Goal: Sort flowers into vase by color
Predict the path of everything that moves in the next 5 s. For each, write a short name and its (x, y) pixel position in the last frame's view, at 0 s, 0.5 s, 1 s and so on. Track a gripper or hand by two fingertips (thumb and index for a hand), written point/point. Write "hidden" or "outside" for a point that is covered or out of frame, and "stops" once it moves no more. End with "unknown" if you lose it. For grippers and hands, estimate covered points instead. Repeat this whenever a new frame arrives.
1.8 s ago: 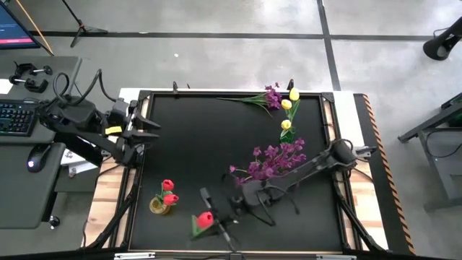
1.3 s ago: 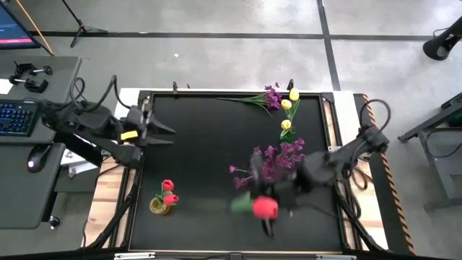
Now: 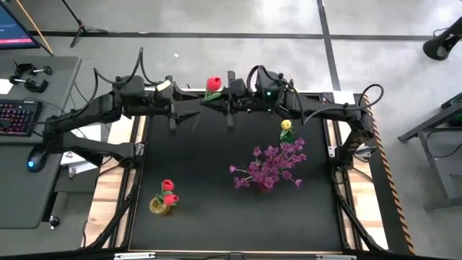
red tulip: (209, 96) (207, 100) (202, 97) (179, 104) (146, 119) (142, 143) (138, 168) (135, 187) (137, 188) (141, 189) (147, 194)
left gripper: (203, 96)/(201, 112) (204, 107)/(203, 114) (201, 108)/(200, 111) (181, 116)/(180, 118) (152, 134)/(151, 136) (148, 153)/(146, 156) (144, 173)/(142, 175) (141, 189)/(138, 191) (143, 190)/(140, 192) (145, 191)/(142, 193) (148, 194)/(145, 196)
right gripper: (201, 102)/(201, 104) (199, 107)/(199, 109) (208, 96)/(208, 108) (219, 97)/(218, 116) (225, 114)/(225, 133) (223, 120)/(221, 136) (221, 125)/(216, 139) (219, 129)/(212, 142) stops

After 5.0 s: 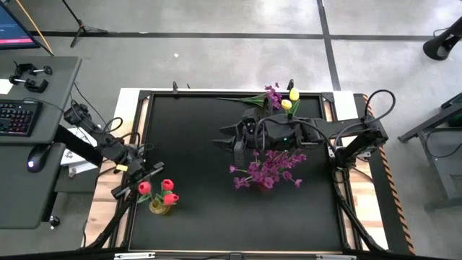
red tulip: (147, 194) (147, 199) (152, 203) (160, 204) stops
left gripper: (148, 194)/(145, 196) (150, 195)/(137, 202) (149, 191)/(130, 200) (157, 171)/(140, 178) (186, 138)/(174, 144) (215, 106)/(208, 110) (233, 86)/(229, 90) (234, 90)/(229, 93) (233, 89)/(229, 93) (233, 99)/(229, 100) (234, 108)/(230, 108)
right gripper: (219, 129)/(212, 142) (219, 129)/(212, 142) (219, 129)/(212, 142) (228, 117)/(222, 130) (250, 87)/(248, 101) (272, 57)/(273, 72) (286, 42)/(288, 55) (280, 59)/(282, 67) (267, 74)/(273, 82) (256, 84)/(262, 91) (245, 95)/(251, 100)
hand on the right: outside outside outside outside outside outside outside (308, 238)/(318, 229) (291, 237)/(302, 229) (276, 243)/(286, 235) (261, 249)/(271, 242)

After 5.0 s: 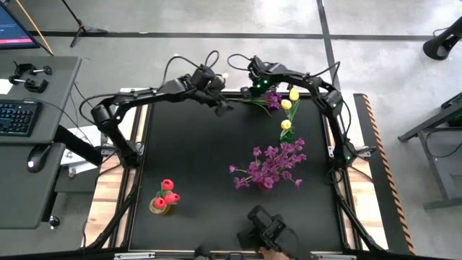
purple flower sprig with green leaves: (260, 99) (253, 108) (248, 114) (247, 115) (247, 115) (247, 115) (247, 115) (247, 116) (247, 116) (243, 101) (237, 92)
left gripper: (234, 108)/(230, 108) (226, 100)/(222, 102) (222, 102)/(217, 105) (221, 108)/(216, 110) (226, 113)/(221, 116) (234, 117)/(234, 123) (234, 121)/(241, 128) (233, 123)/(238, 130) (232, 124)/(234, 126) (227, 115)/(228, 118) (233, 115)/(232, 118)
right gripper: (245, 95)/(251, 100) (239, 106)/(244, 111) (235, 119)/(239, 122) (244, 100)/(248, 103) (259, 69)/(263, 72) (268, 57)/(271, 59) (269, 58)/(272, 61) (266, 60)/(270, 63) (265, 61)/(269, 64) (268, 62)/(271, 65) (281, 79)/(283, 82)
hand on the right: (261, 249)/(271, 242) outside outside (274, 248)/(284, 242) outside outside outside outside outside outside outside

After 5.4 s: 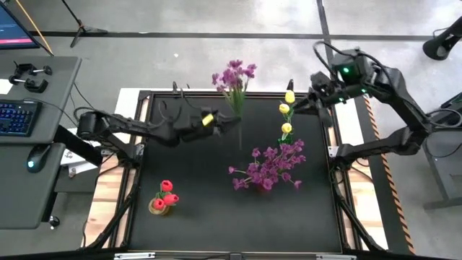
purple flower sprig with green leaves: (235, 92) (244, 103) (253, 114) (261, 123) (263, 122) (267, 127) (269, 136) (272, 145) (274, 150) (276, 156) (277, 158)
left gripper: (241, 118)/(240, 121) (250, 129)/(249, 132) (258, 140)/(257, 142) (265, 148)/(265, 151) (267, 147)/(267, 150) (270, 151)/(269, 153) (270, 157)/(269, 159) (270, 163)/(269, 166) (270, 167)/(268, 170) (269, 172)/(268, 175) (269, 174)/(268, 177)
right gripper: (291, 108)/(293, 112) (288, 110)/(290, 115) (286, 112)/(287, 118) (284, 114)/(284, 120) (283, 112)/(284, 118) (283, 112)/(284, 118) (283, 110)/(283, 115) (283, 108)/(283, 113) stops

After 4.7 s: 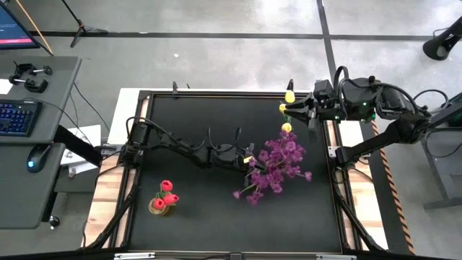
purple flower sprig with green leaves: (277, 158) (276, 159) (273, 164) (268, 163) (265, 164) stops
purple bouquet in red vase: (270, 176) (269, 177) (264, 181) (259, 182) stops
left gripper: (269, 174)/(268, 177) (269, 173)/(266, 177) (267, 167)/(258, 178) (257, 163)/(247, 173) (247, 158)/(239, 166) (227, 146)/(221, 155) (199, 130)/(197, 139) (194, 136)/(190, 143) (192, 139)/(187, 145) (192, 139)/(184, 146) (193, 143)/(188, 147)
right gripper: (284, 106)/(284, 112) (284, 106)/(284, 112) (284, 106)/(284, 112) (284, 106)/(284, 112) (284, 106)/(284, 112) (284, 105)/(284, 111) (284, 103)/(284, 108) (304, 124)/(305, 127) (310, 137)/(311, 139) (304, 143)/(305, 145) (295, 149)/(295, 151)

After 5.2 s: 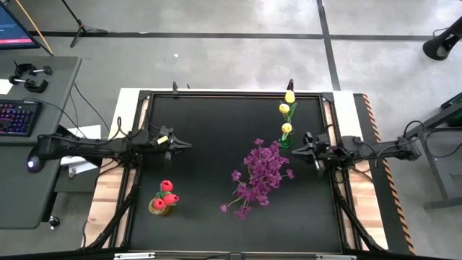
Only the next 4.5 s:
left gripper: (193, 145)/(191, 147) (185, 143)/(184, 145) (184, 147)/(182, 148) (182, 151)/(181, 153) stops
hand on the left: outside outside outside outside outside outside (1, 202)/(5, 200) (24, 156)/(37, 145) stops

